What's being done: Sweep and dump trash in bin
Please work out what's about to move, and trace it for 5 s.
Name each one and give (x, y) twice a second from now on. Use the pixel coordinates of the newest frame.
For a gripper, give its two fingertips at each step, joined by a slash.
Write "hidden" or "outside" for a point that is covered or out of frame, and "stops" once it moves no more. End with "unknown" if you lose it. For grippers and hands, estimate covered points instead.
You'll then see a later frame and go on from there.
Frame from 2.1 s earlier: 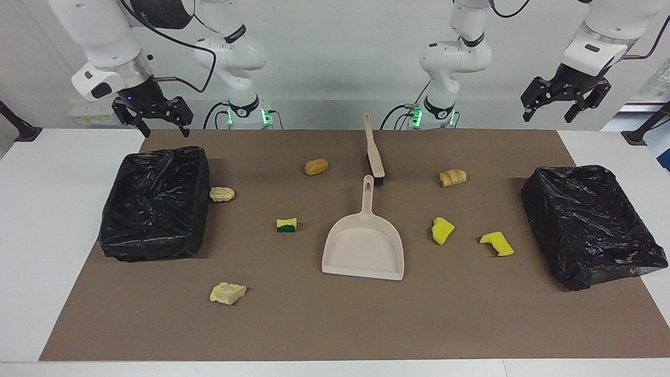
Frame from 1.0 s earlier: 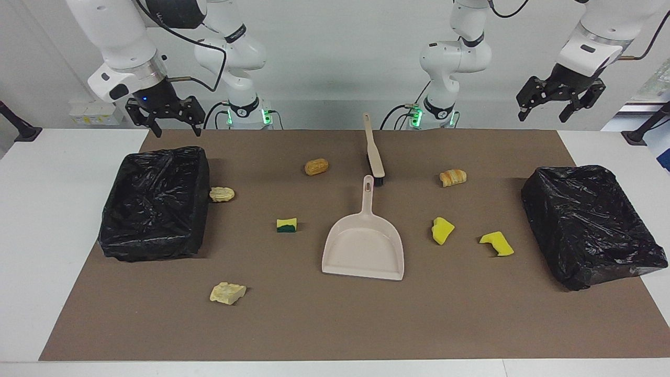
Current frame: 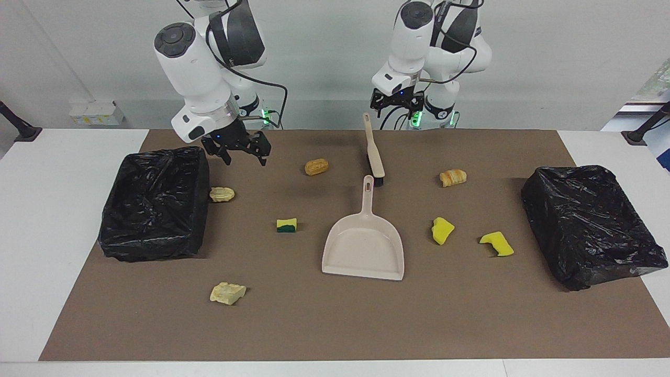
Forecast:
beige dustpan: (363, 241) (363, 241) (363, 241) (363, 241) (363, 241) (363, 241) (363, 241) (363, 241) (367, 242) (376, 239) (384, 230)
beige hand brush: (373, 152) (373, 152) (373, 152) (372, 152) (375, 151) (402, 156) (457, 182) (503, 216) (523, 229) (511, 227) (488, 219)
notched yellow sponge piece: (497, 243) (497, 243) (497, 243) (497, 243) (497, 243) (497, 243) (497, 243) (497, 243) (497, 243) (488, 241) (472, 238)
robot's left gripper: (379, 116)/(407, 118) (358, 131)/(382, 132) (360, 133)/(383, 133) (364, 136)/(377, 136) (368, 134)/(375, 134) (403, 131)/(410, 131) (457, 159)/(465, 160) (508, 192)/(516, 195) (532, 208)/(541, 211) (517, 202)/(524, 205) (473, 195)/(480, 196)
robot's right gripper: (231, 163)/(263, 164) (239, 166)/(270, 166) (252, 185)/(283, 186) (276, 198)/(306, 199) (283, 199)/(314, 199) (310, 193)/(340, 195) (336, 190)/(364, 193) (351, 196)/(380, 198) (362, 202)/(371, 203) (360, 203)/(369, 202) (356, 196)/(363, 192)

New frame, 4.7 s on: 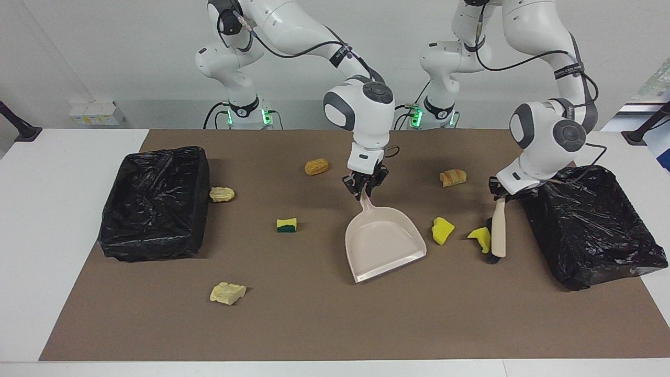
beige dustpan: (382, 237) (384, 226) (374, 220) (365, 215) stops
beige hand brush: (498, 223) (481, 214) (482, 185) (481, 157) (459, 166) (439, 181) (452, 189) (480, 193) (483, 197) (461, 200) (392, 188)
yellow sponge chunk: (442, 230) (442, 230) (442, 230) (442, 230) (442, 230) (442, 230) (441, 232) (441, 235) (441, 235) (440, 235) (376, 233)
notched yellow sponge piece: (481, 239) (467, 237) (473, 227) (478, 218) (478, 218) (476, 221) (475, 224) (475, 224) (468, 222) (453, 221) (376, 214)
bread wedge with striped crust: (452, 178) (452, 178) (452, 178) (452, 178) (446, 182) (427, 195) (419, 202) (418, 202) (418, 202) (417, 202) (390, 190)
robot's left gripper: (498, 199)/(506, 201) (470, 187)/(477, 186) (471, 158)/(478, 155) (459, 139)/(464, 135) (432, 155)/(436, 150) (412, 175)/(417, 171) (424, 164)/(431, 162) (479, 170)/(487, 170) (471, 174)/(479, 175) (413, 177)/(420, 177) (385, 167)/(393, 168)
robot's right gripper: (358, 200)/(367, 197) (346, 200)/(351, 194) (330, 210)/(330, 202) stops

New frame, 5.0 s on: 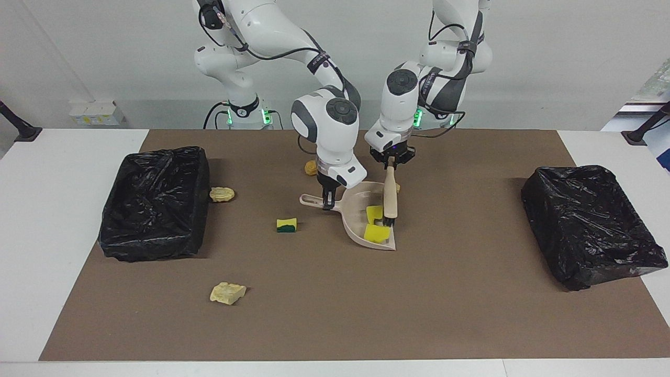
beige dustpan: (364, 213) (363, 213) (361, 213) (353, 214) (323, 213) (261, 202) (193, 192) (134, 184) (124, 183) (130, 173) (124, 170)
beige hand brush: (390, 188) (407, 182) (422, 177) (420, 171) (396, 155) (372, 150) (366, 149) stops
yellow sponge chunk: (377, 234) (373, 231) (369, 230) (362, 231) (333, 230) (270, 221) (201, 212) (138, 203) (129, 204) (153, 206) (157, 210)
notched yellow sponge piece: (376, 214) (374, 213) (372, 213) (364, 213) (336, 211) (276, 202) (209, 193) (149, 186) (140, 187) (170, 197) (169, 196)
bread wedge with striped crust: (390, 190) (384, 191) (378, 193) (370, 193) (342, 189) (285, 177) (222, 170) (165, 164) (158, 166) (186, 180) (186, 180)
robot's left gripper: (386, 168)/(393, 169) (388, 155)/(396, 154) (410, 152)/(417, 151) (407, 149)/(415, 148) (385, 134)/(392, 132) (360, 130)/(367, 129) (356, 132)/(363, 131) (355, 133)/(364, 132) (345, 135)/(370, 136) (384, 156)/(414, 157) (462, 167)/(495, 169)
robot's right gripper: (326, 210)/(326, 202) (325, 211)/(325, 203) (323, 211)/(323, 203) (314, 219)/(315, 211) (280, 215)/(280, 206) (212, 204)/(213, 195) (142, 188)/(144, 178) (74, 176)/(79, 167) (72, 167)/(78, 158) (75, 154)/(80, 144) (62, 146)/(67, 135)

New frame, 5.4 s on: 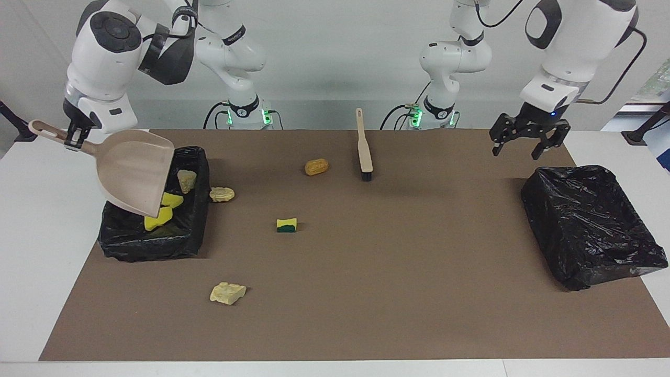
beige dustpan: (128, 168) (156, 176) (264, 216) (316, 227) (362, 242) (379, 252) stops
robot's left gripper: (514, 143)/(552, 146) (532, 136)/(574, 139) (532, 134)/(574, 137) (532, 134)/(574, 137) (532, 134)/(574, 136) (533, 134)/(574, 136) (533, 134)/(574, 136) (533, 134)/(574, 136) (532, 133)/(574, 136) (502, 132)/(541, 136) (405, 175)/(437, 177)
robot's right gripper: (87, 153)/(91, 143) (146, 163)/(154, 155) (228, 177)/(238, 171) (295, 184)/(305, 181) (356, 191)/(367, 189) (367, 212)/(377, 211) (359, 198)/(389, 197) (355, 161)/(383, 160) (350, 137)/(375, 134) (350, 130)/(370, 130) (354, 131)/(366, 131)

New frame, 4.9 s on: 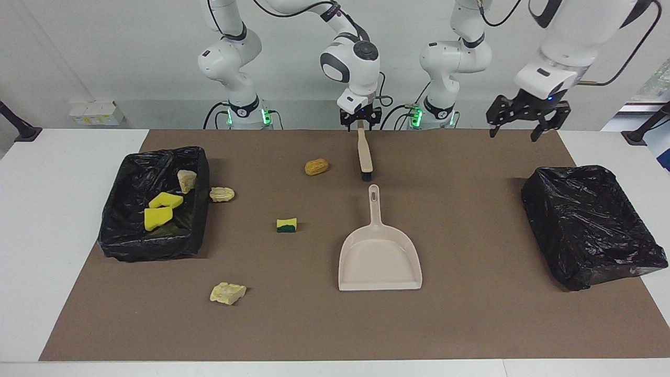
beige dustpan: (379, 253) (379, 253) (379, 253) (379, 253) (379, 254) (384, 248) (400, 219) (403, 209) (402, 208) stops
beige hand brush: (363, 149) (361, 149) (343, 147) (322, 153) (289, 166) (265, 173) (226, 174) (231, 176) (242, 177) (225, 177) (214, 175)
robot's left gripper: (424, 166)/(457, 168) (372, 210)/(401, 210) (363, 221)/(391, 221) (362, 222)/(391, 222) (375, 223)/(385, 224) (411, 199)/(420, 203) (428, 190)/(433, 198) stops
robot's right gripper: (352, 131)/(368, 130) (357, 132)/(363, 131) (337, 128)/(344, 128) (308, 133)/(315, 132) (268, 149)/(276, 150) (229, 153)/(237, 154) (219, 151)/(227, 152) (231, 153)/(238, 154) (258, 151)/(266, 151) (221, 152)/(229, 153) (214, 157)/(222, 158)

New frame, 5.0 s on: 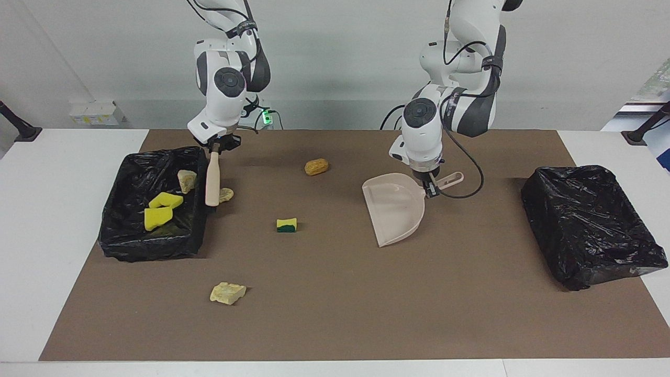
beige hand brush: (214, 175) (228, 180) (295, 178) (279, 189) (278, 207) (302, 215) (337, 207) (346, 193) (327, 174) (306, 153) (314, 143)
pale ridged food scrap: (221, 195) (227, 196) (308, 202) stops
yellow and green sponge: (286, 225) (288, 226) (311, 232) (311, 232) (311, 232) (322, 228) (352, 218) (377, 209) (386, 205) stops
robot's right gripper: (214, 156)/(222, 157) (247, 161)/(255, 161) (289, 155)/(296, 154) (268, 162)/(276, 161) (273, 192)/(280, 191) (300, 194)/(307, 192) (344, 179)/(351, 176) (351, 167)/(358, 164) (313, 149)/(320, 148) (313, 128)/(320, 130) (330, 117)/(335, 121)

